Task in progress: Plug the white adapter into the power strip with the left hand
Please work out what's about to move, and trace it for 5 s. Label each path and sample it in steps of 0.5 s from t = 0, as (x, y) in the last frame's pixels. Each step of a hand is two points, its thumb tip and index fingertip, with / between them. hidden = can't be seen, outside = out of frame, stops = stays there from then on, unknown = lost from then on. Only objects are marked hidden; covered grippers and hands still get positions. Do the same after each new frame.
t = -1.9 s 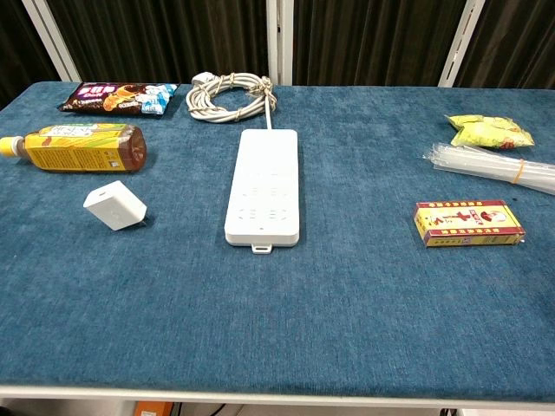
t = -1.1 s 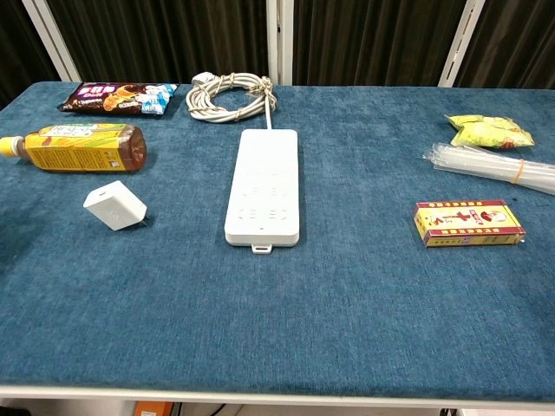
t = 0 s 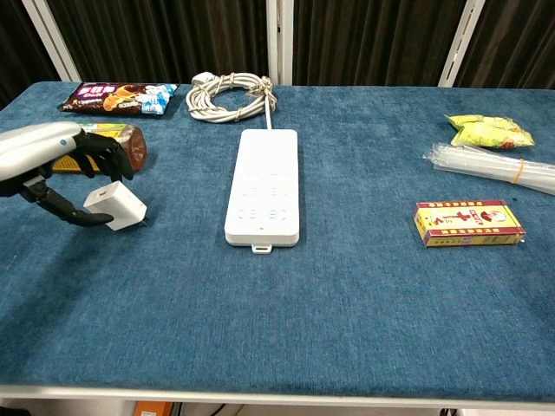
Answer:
white adapter: (115, 205) (115, 207) (114, 205) (117, 201) (189, 143) (242, 113) (255, 124) (250, 130) (249, 132) stops
left robot hand: (112, 218)/(131, 178) (122, 222)/(134, 191) (119, 219)/(129, 192) (121, 210)/(130, 185) (190, 152)/(204, 125) (244, 122)/(258, 95) (258, 132)/(271, 109) (255, 138)/(267, 115) (254, 141)/(266, 117) (252, 142)/(264, 118) (250, 143)/(262, 119)

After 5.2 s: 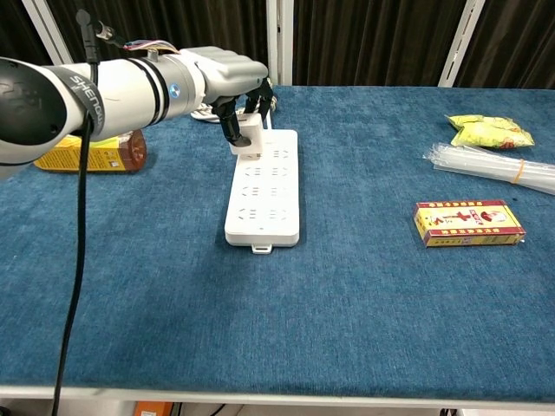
left robot hand: (249, 143)/(262, 120) (251, 146)/(265, 124) (251, 150)/(265, 128) (243, 160)/(271, 120) (242, 156)/(276, 103) (270, 120)/(290, 74) (311, 55)/(305, 53) (303, 62)/(293, 62) (301, 74)/(291, 73) (305, 79)/(294, 78) (308, 81)/(297, 81)

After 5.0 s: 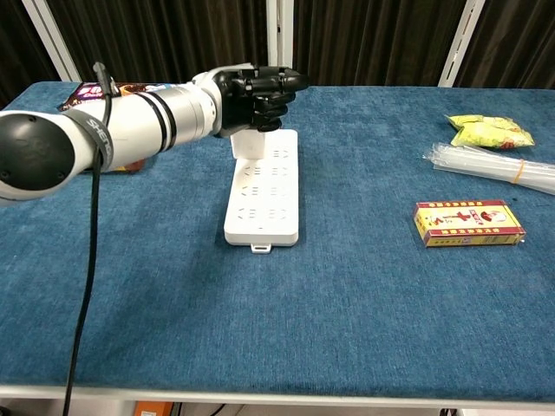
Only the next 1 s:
left robot hand: (308, 81)/(297, 81) (246, 2)/(248, 12) (55, 53)/(22, 4)

